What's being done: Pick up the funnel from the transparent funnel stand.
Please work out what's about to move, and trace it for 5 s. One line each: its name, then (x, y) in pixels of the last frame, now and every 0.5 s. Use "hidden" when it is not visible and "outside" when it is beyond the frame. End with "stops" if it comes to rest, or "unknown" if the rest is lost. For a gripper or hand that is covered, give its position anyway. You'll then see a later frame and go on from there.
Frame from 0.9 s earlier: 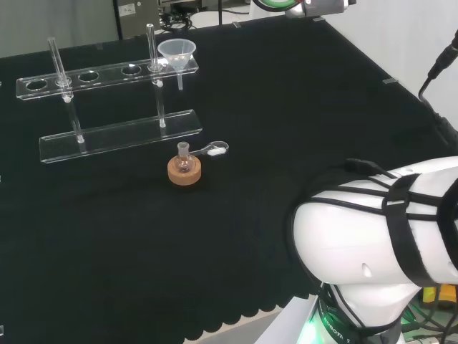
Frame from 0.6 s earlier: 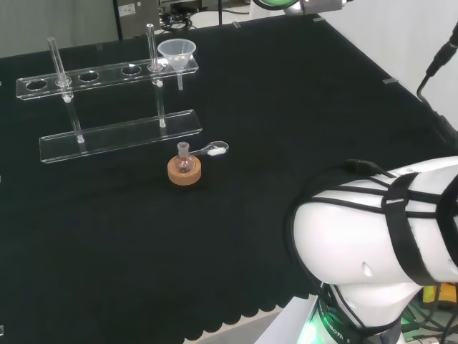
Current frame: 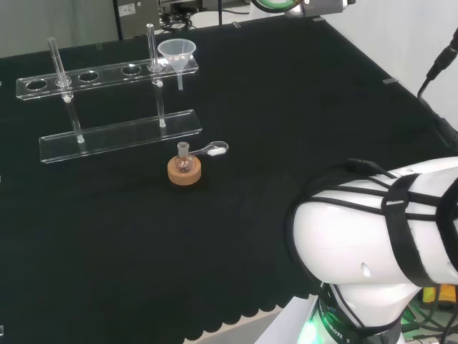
robot's hand: outside outside outside outside outside (186, 3) (176, 24) (171, 36) (170, 41) (169, 45) (167, 47)

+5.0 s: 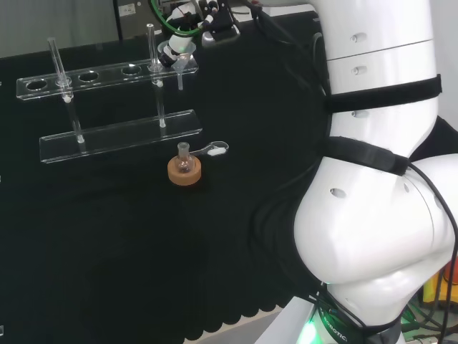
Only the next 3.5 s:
translucent plastic funnel: (177, 57) (177, 57) (177, 57) (177, 57) (178, 56) (180, 52) (181, 34) (182, 17)
robot's hand: (167, 47) (168, 52) (170, 52) (177, 54) (179, 53) (175, 49) (174, 29) (177, 13)

